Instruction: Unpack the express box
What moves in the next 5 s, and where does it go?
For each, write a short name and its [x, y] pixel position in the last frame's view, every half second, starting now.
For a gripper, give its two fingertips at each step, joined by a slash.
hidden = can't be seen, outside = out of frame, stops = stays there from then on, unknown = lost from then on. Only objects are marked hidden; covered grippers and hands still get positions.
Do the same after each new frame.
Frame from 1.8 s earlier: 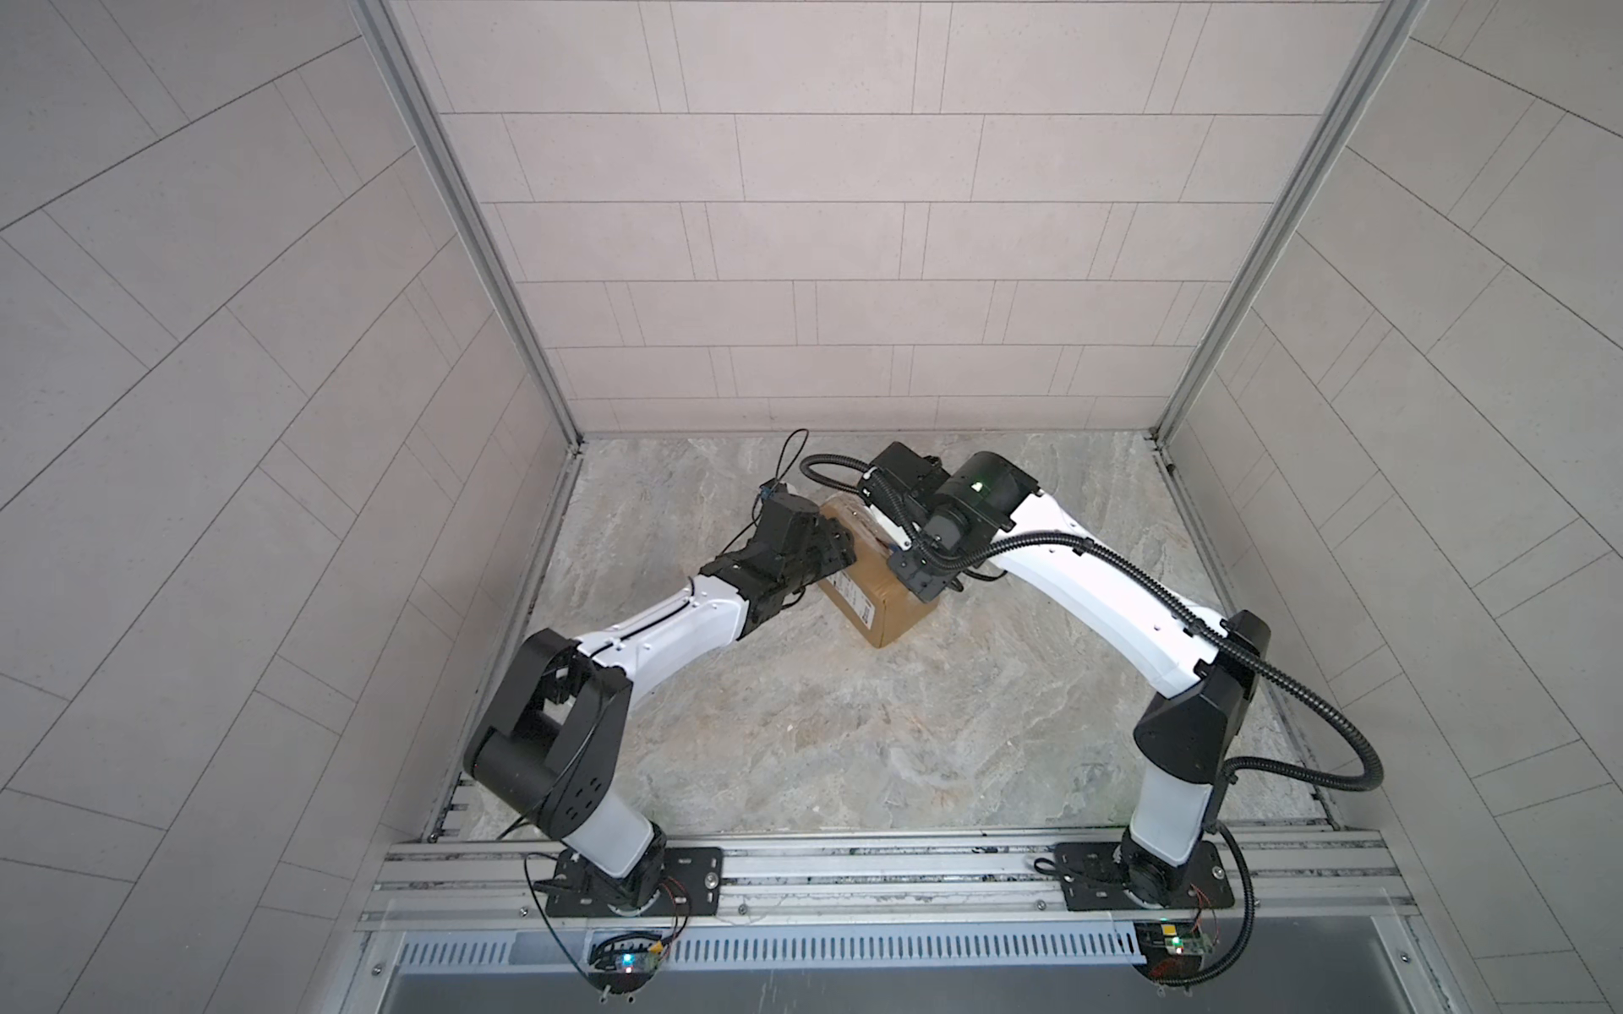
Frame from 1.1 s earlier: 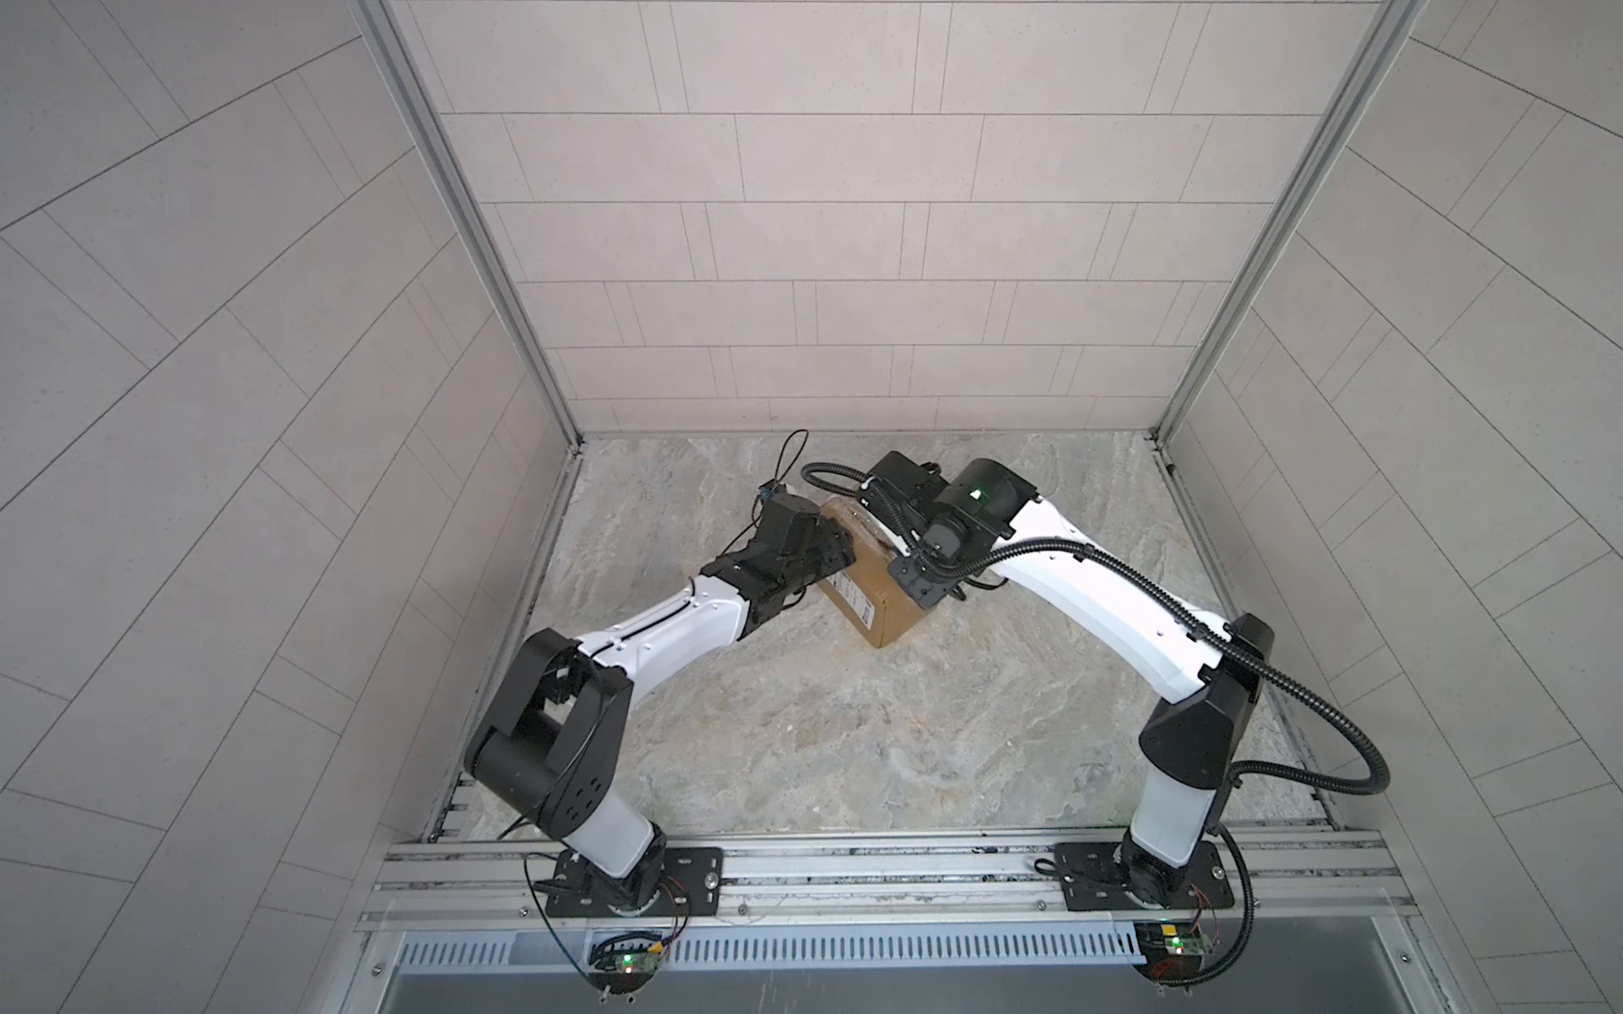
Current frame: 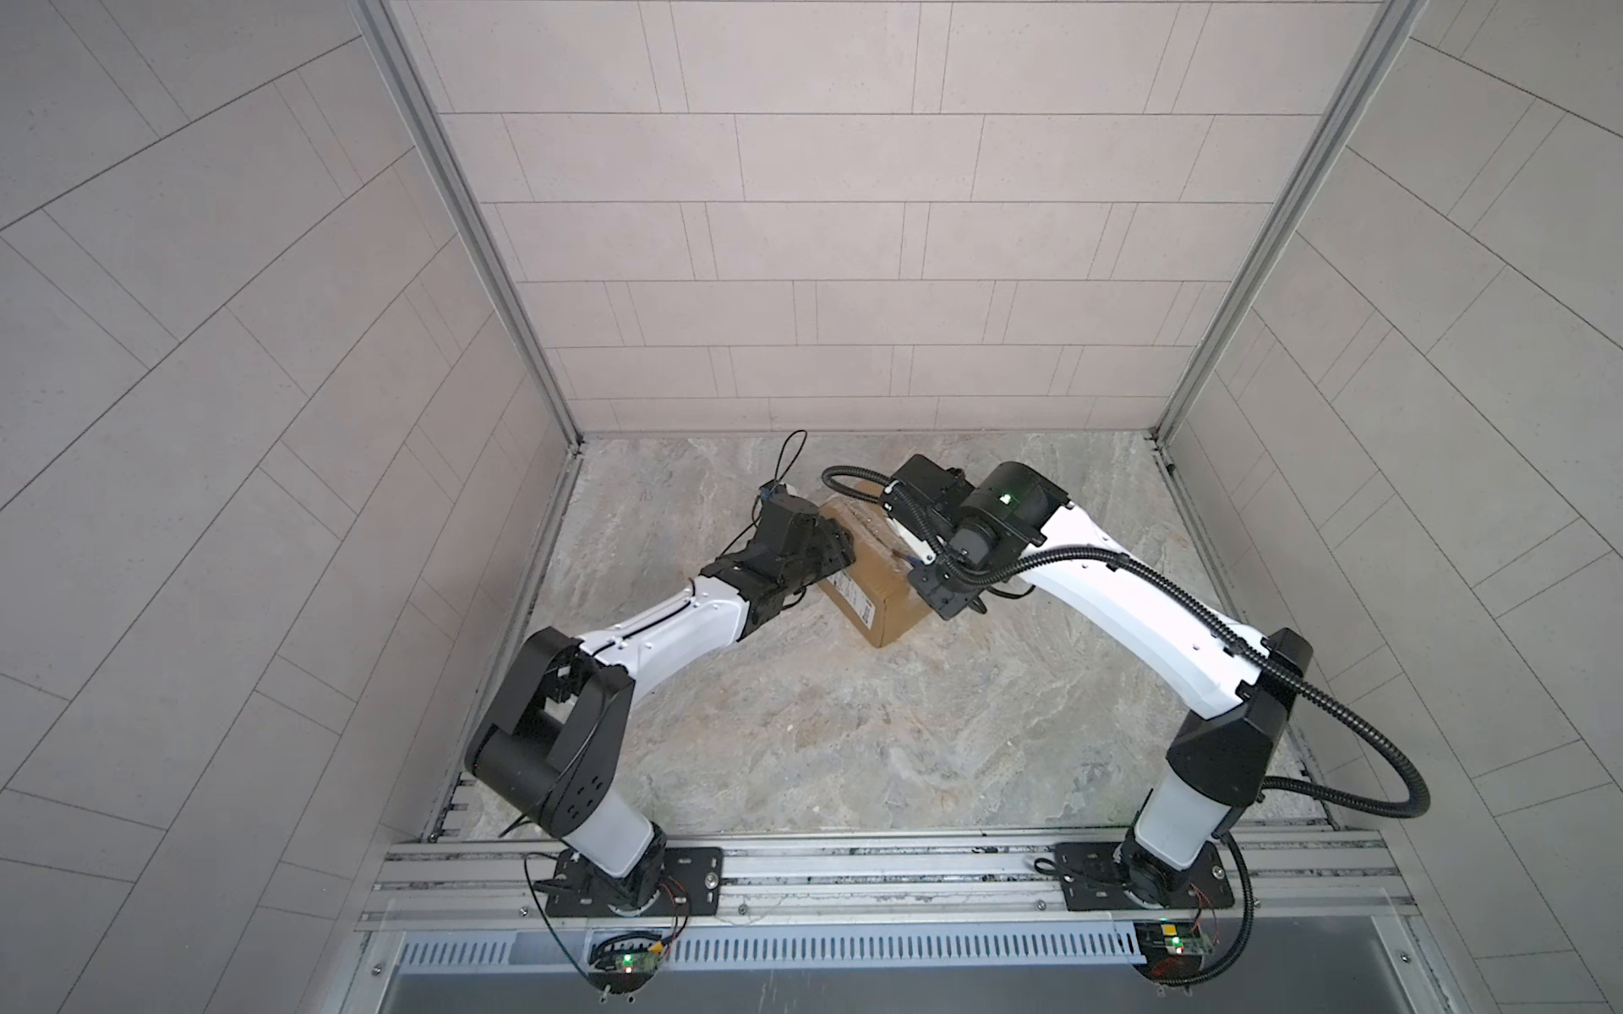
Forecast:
right gripper: [921, 581]/[933, 570] [903, 573]/[916, 563] [915, 579]/[928, 569] [919, 581]/[931, 570] [924, 582]/[937, 572] [930, 589]/[943, 579] [922, 583]/[935, 572] [929, 587]/[942, 576] [927, 586]/[940, 575] [928, 582]/[940, 571] [954, 583]/[966, 572]

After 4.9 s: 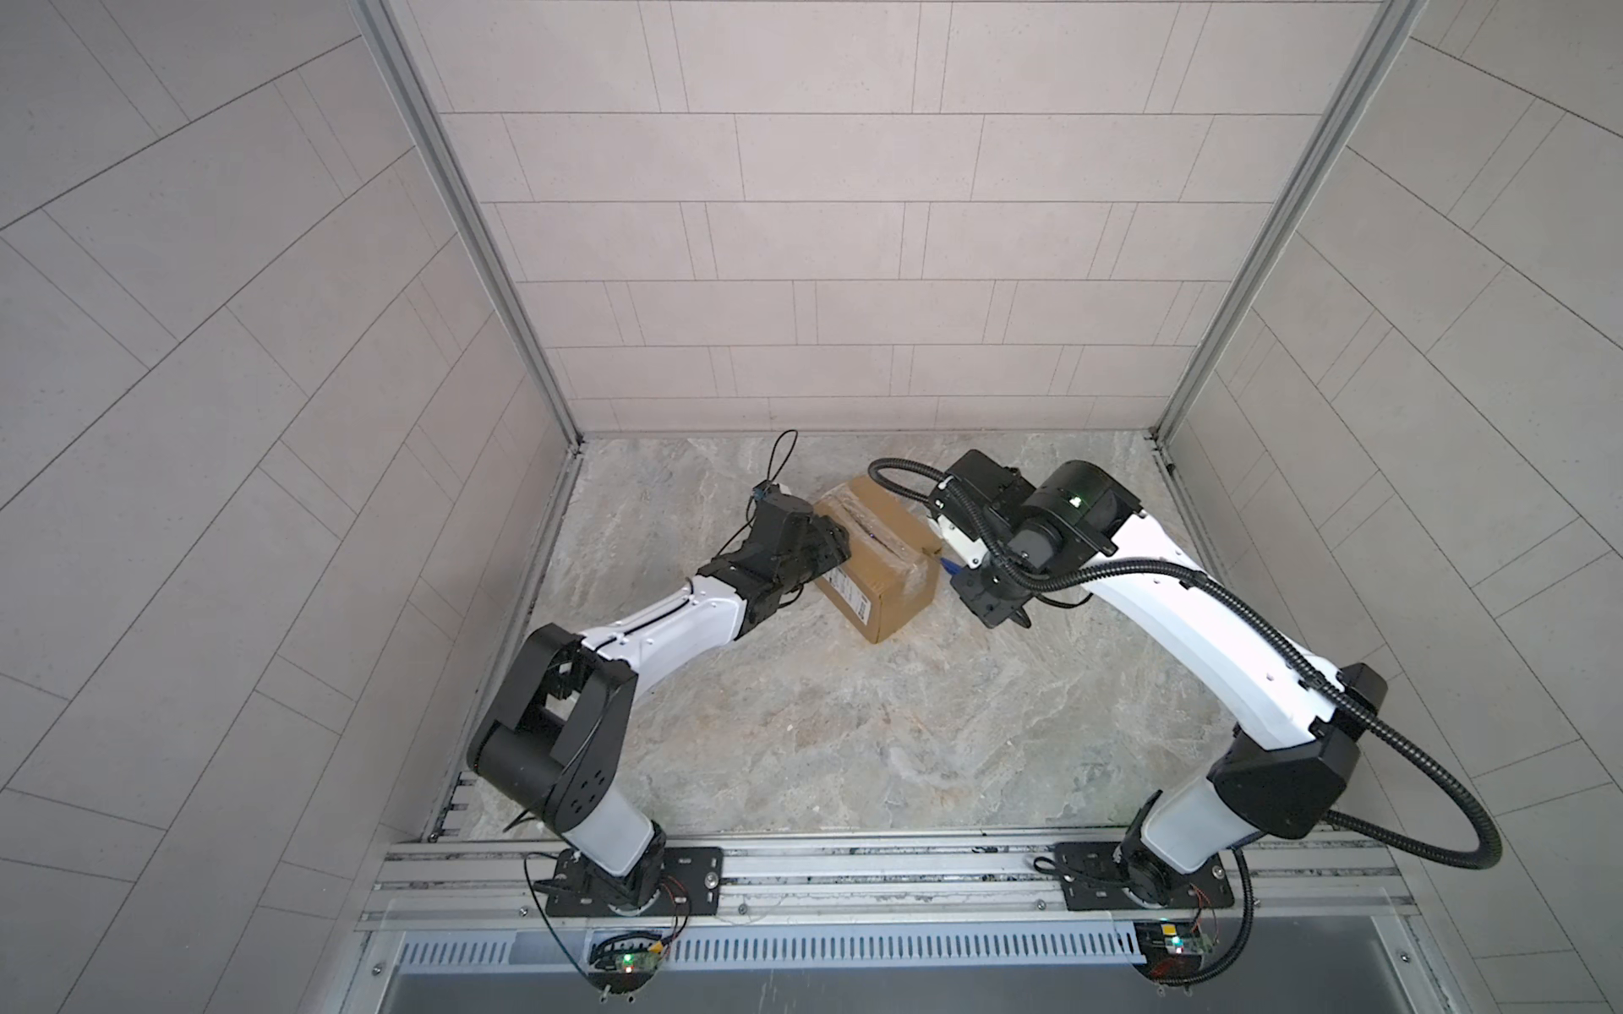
blue utility knife: [956, 573] [941, 558] [964, 563] [943, 565] [940, 569] [934, 575] [931, 575] [928, 574] [919, 567] [928, 560] [928, 538]
left gripper: [847, 530]/[844, 542] [851, 530]/[849, 542] [856, 529]/[853, 542] [874, 545]/[871, 557] [877, 548]/[875, 560] [877, 548]/[875, 560] [877, 548]/[875, 560] [876, 546]/[873, 559] [867, 540]/[865, 553] [868, 536]/[865, 548] [869, 504]/[870, 511]
right gripper: [956, 586]/[969, 575] [943, 571]/[956, 561] [965, 577]/[978, 567] [947, 580]/[960, 570] [941, 585]/[954, 574] [933, 588]/[946, 578] [928, 588]/[941, 578] [926, 586]/[938, 576] [917, 577]/[930, 567] [929, 571]/[941, 561] [931, 555]/[944, 545]

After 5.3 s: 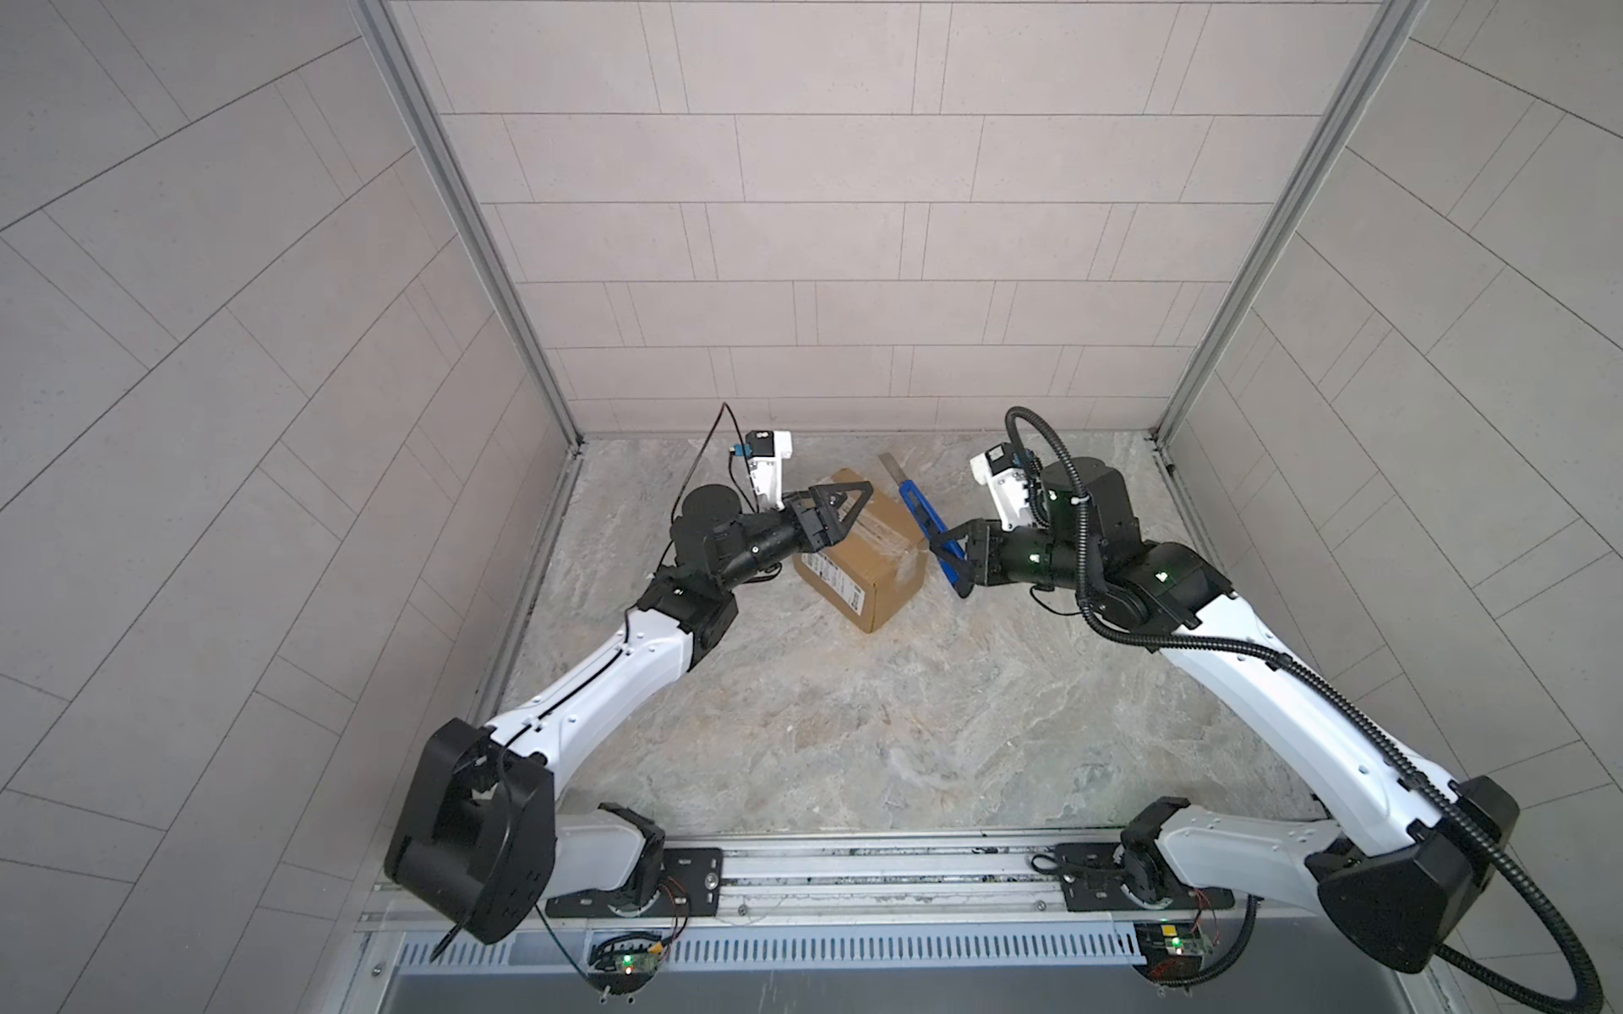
blue utility knife: [928, 525] [916, 515] [910, 515] [906, 510] [903, 505] [894, 489] [882, 477] stops
left gripper: [870, 484]/[872, 489] [893, 479]/[898, 487] [888, 464]/[898, 472] [890, 462]/[902, 469] [890, 455]/[901, 462] [872, 438]/[883, 446] [857, 426]/[867, 433] stops
right gripper: [933, 545]/[946, 535] [921, 530]/[933, 520] [913, 530]/[926, 520] [906, 528]/[919, 517] [903, 523]/[918, 513] [927, 505]/[931, 497] [905, 499]/[916, 489] stops

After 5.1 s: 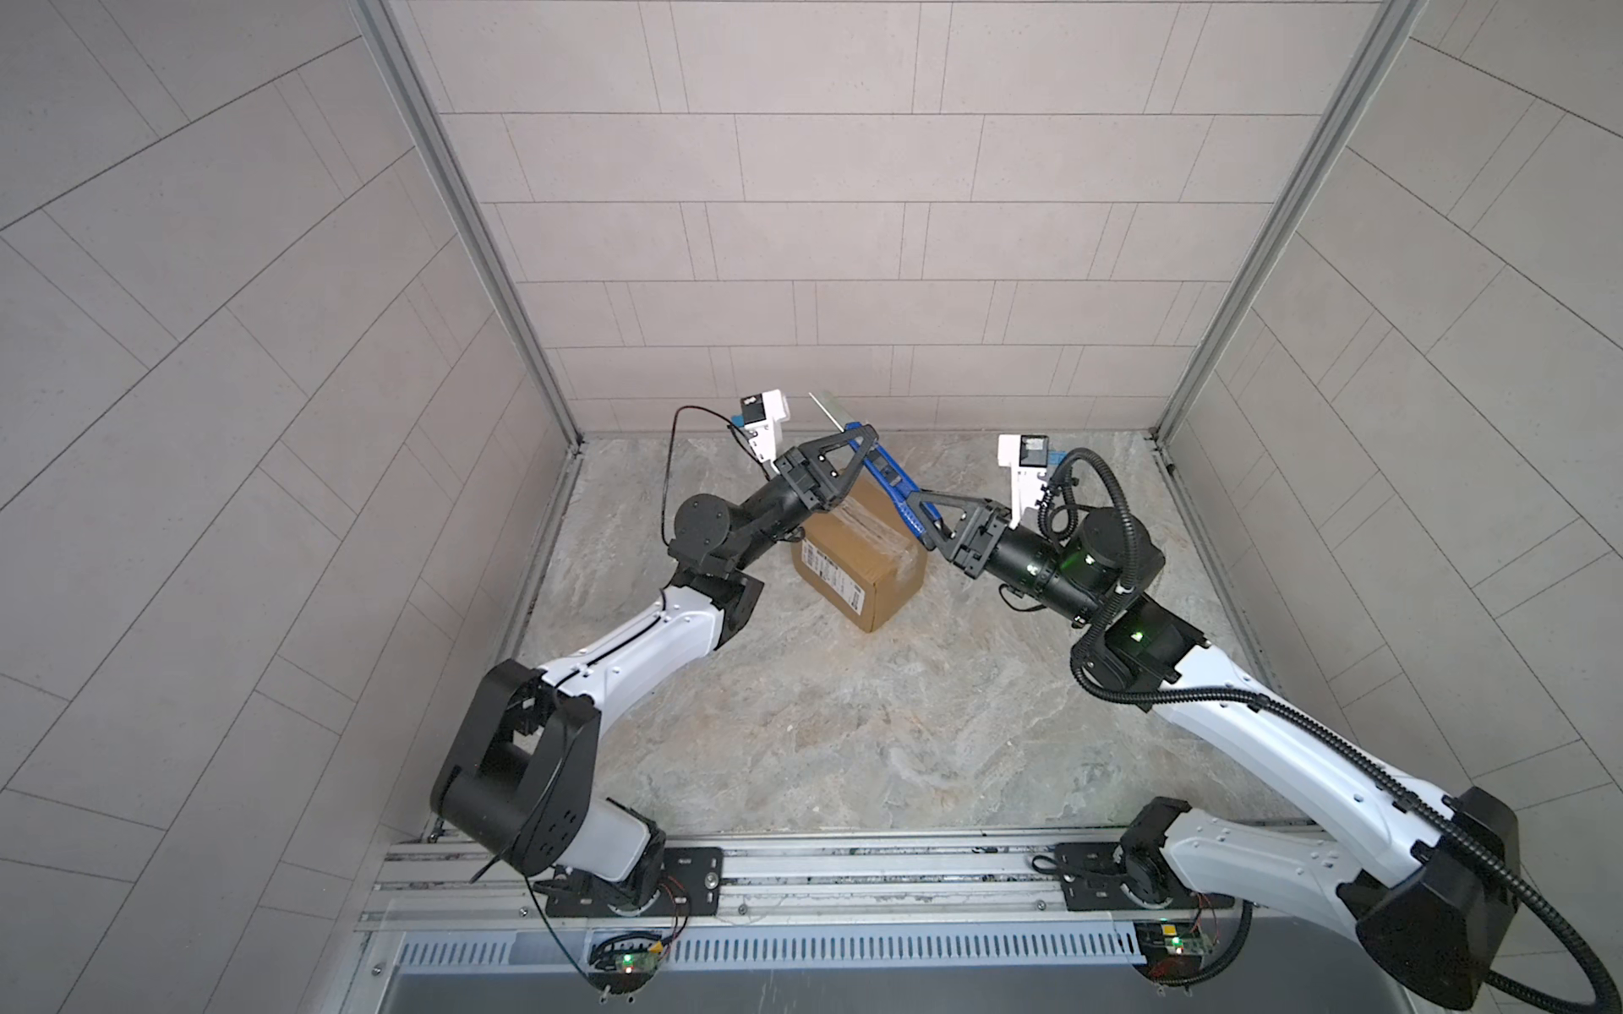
blue utility knife: [885, 477] [885, 472] [883, 470] [884, 467] [904, 475] [986, 507] [981, 559] [976, 600] stops
left gripper: [865, 423]/[875, 431] [867, 421]/[877, 428] [867, 419]/[877, 427] [869, 418]/[879, 426] [868, 427]/[877, 434] [844, 459]/[849, 464] [844, 502]/[845, 512] [844, 537]/[842, 550] stops
right gripper: [903, 502]/[913, 492] [900, 494]/[910, 484] [899, 493]/[909, 483] [899, 490]/[910, 480] [918, 497]/[929, 487] [994, 522]/[1007, 515] [987, 573]/[998, 564] [981, 613]/[991, 603] stops

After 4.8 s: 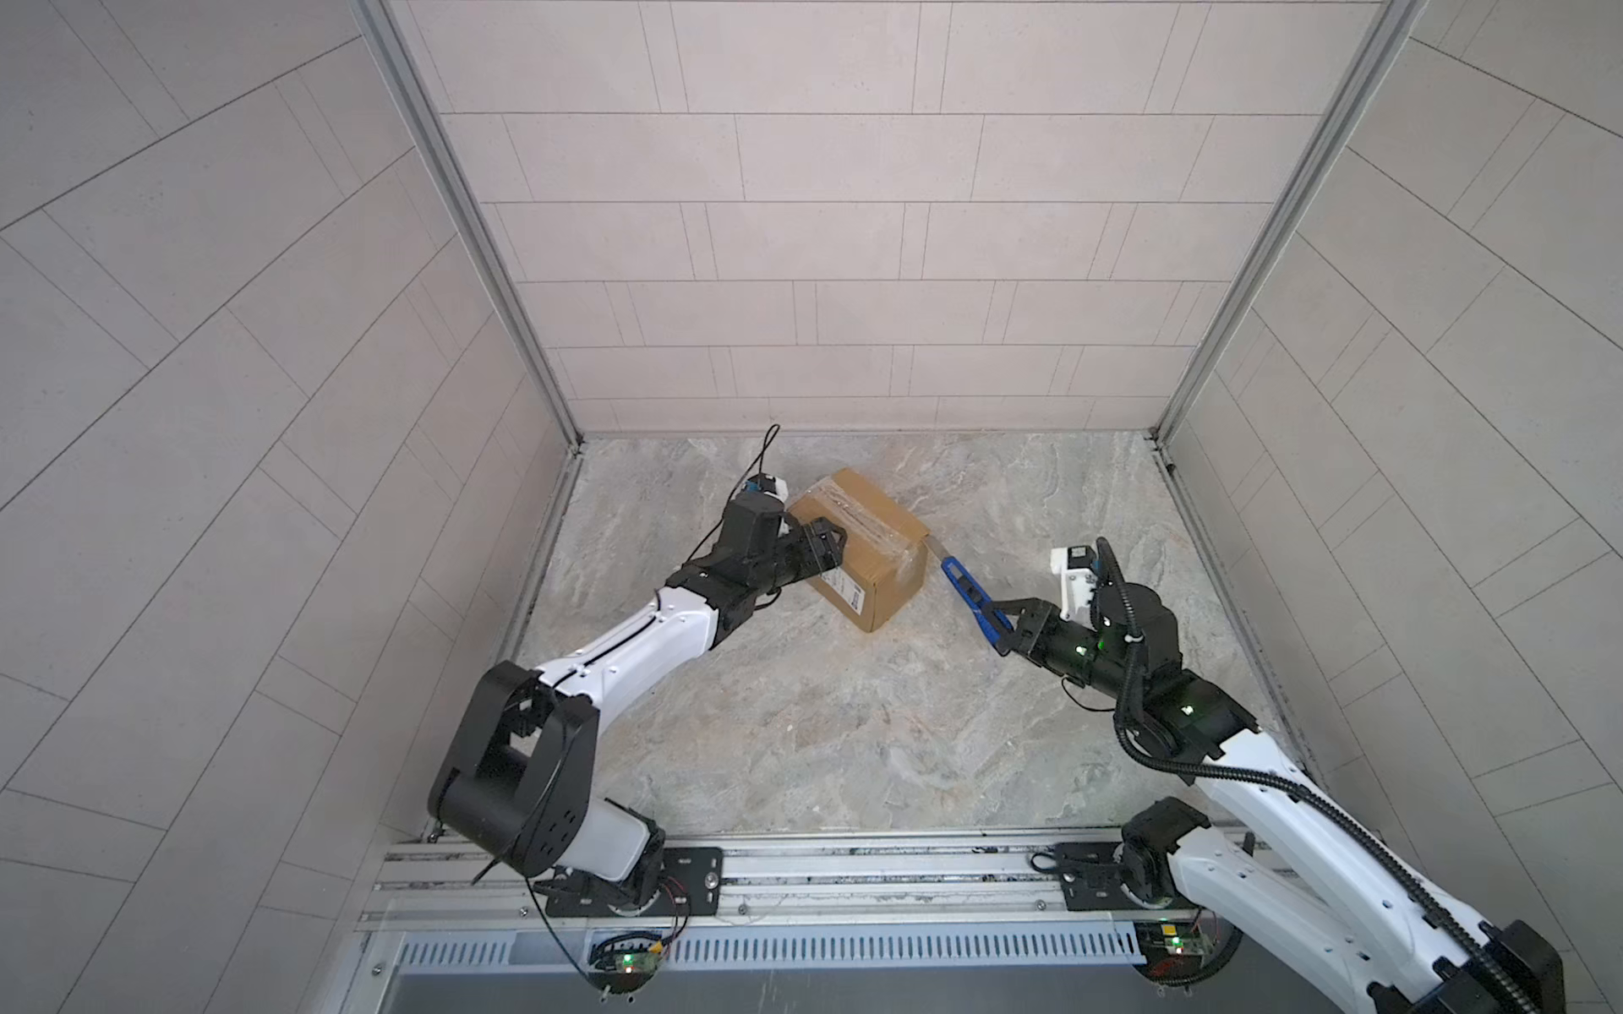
blue utility knife: [971, 601] [969, 598] [969, 600] [969, 601] [966, 601] [957, 604] [951, 606] [945, 604] [940, 602] stops
right gripper: [976, 613]/[986, 603] [974, 611]/[984, 601] [974, 612]/[985, 602] [974, 613]/[986, 603] [971, 614]/[984, 604] [962, 616]/[975, 606] [957, 616]/[969, 606] [950, 614]/[963, 604] [945, 612]/[958, 602] stops

